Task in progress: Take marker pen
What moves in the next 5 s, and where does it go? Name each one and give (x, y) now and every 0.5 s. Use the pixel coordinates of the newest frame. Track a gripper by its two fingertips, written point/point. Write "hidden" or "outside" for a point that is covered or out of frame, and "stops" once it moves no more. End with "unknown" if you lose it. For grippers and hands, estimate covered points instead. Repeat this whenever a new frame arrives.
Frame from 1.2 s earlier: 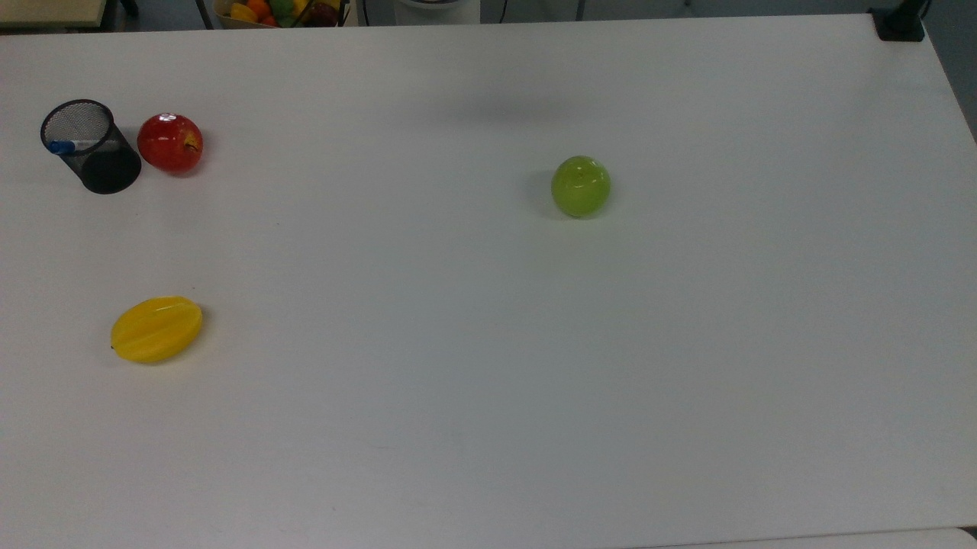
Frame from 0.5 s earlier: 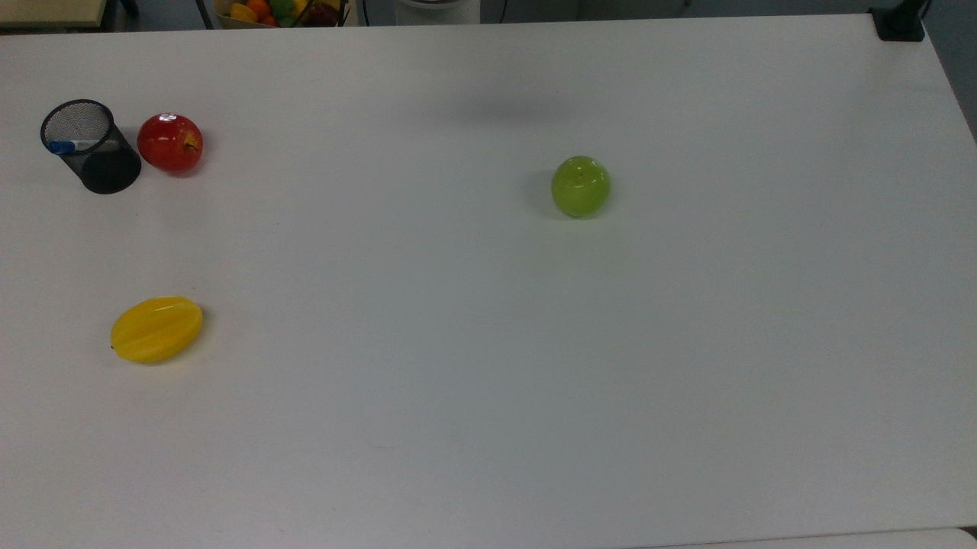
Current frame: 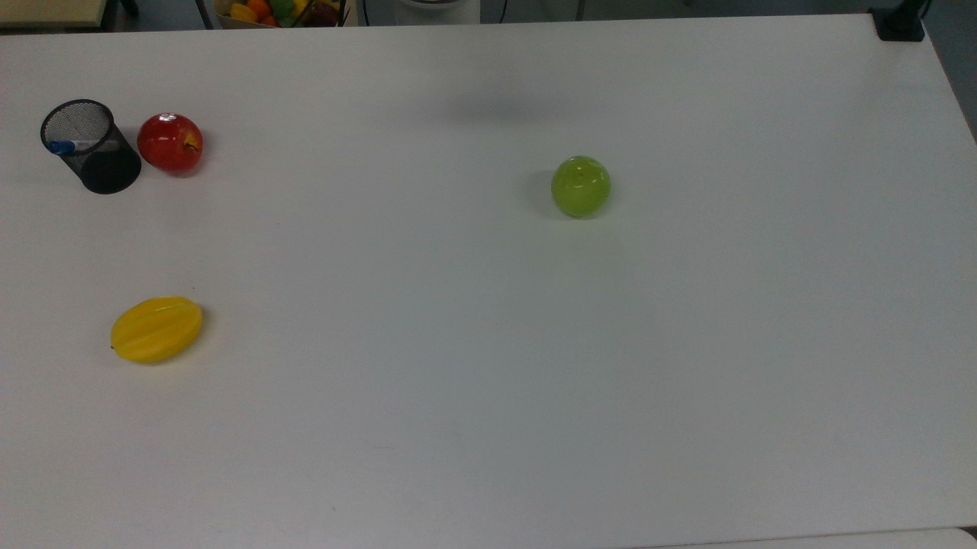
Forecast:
white marker with blue cap: (92, 149) (92, 149) (92, 149) (92, 149) (92, 149) (92, 149) (92, 149) (92, 149) (76, 142) (44, 104) (124, 92)
gripper: (339, 2)/outside outside (186, 4)/(272, 13) (61, 37)/(139, 63) (14, 82)/(62, 108) (25, 103)/(70, 128) (37, 127)/(78, 148) (51, 143)/(89, 161) (61, 152)/(73, 157) outside/(3, 99) (79, 65)/(94, 70)

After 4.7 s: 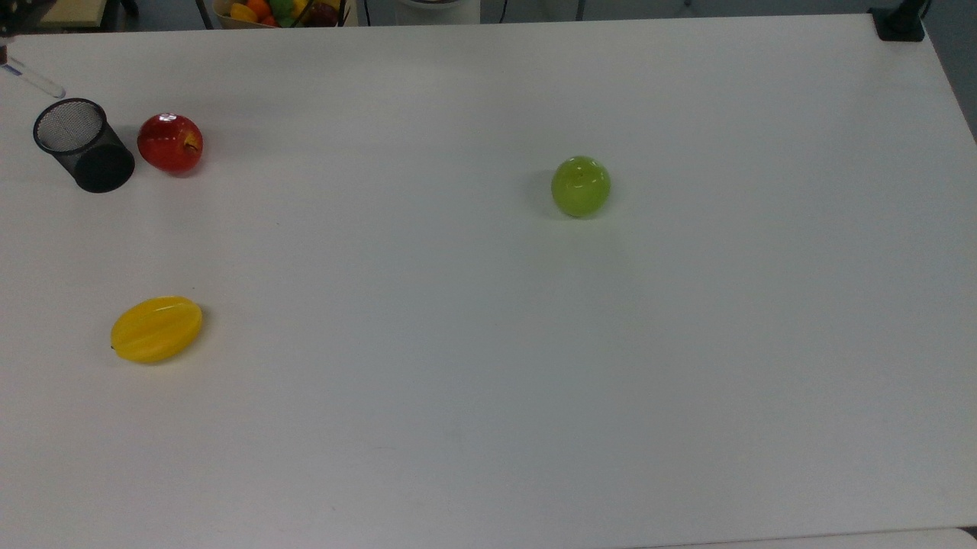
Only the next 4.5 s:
white marker with blue cap: (26, 76) (213, 106) (389, 146) (481, 177) (510, 205) (517, 228) (532, 235) (531, 235) (521, 236) (519, 236)
gripper: outside/(8, 67) (193, 97)/(209, 100) (382, 163)/(396, 162) (484, 203)/(496, 200) (513, 238)/(525, 235) (519, 253)/(537, 248) (492, 260)/(557, 242) (439, 193)/(513, 180) (369, 85)/(449, 87) (346, 6)/(429, 11)

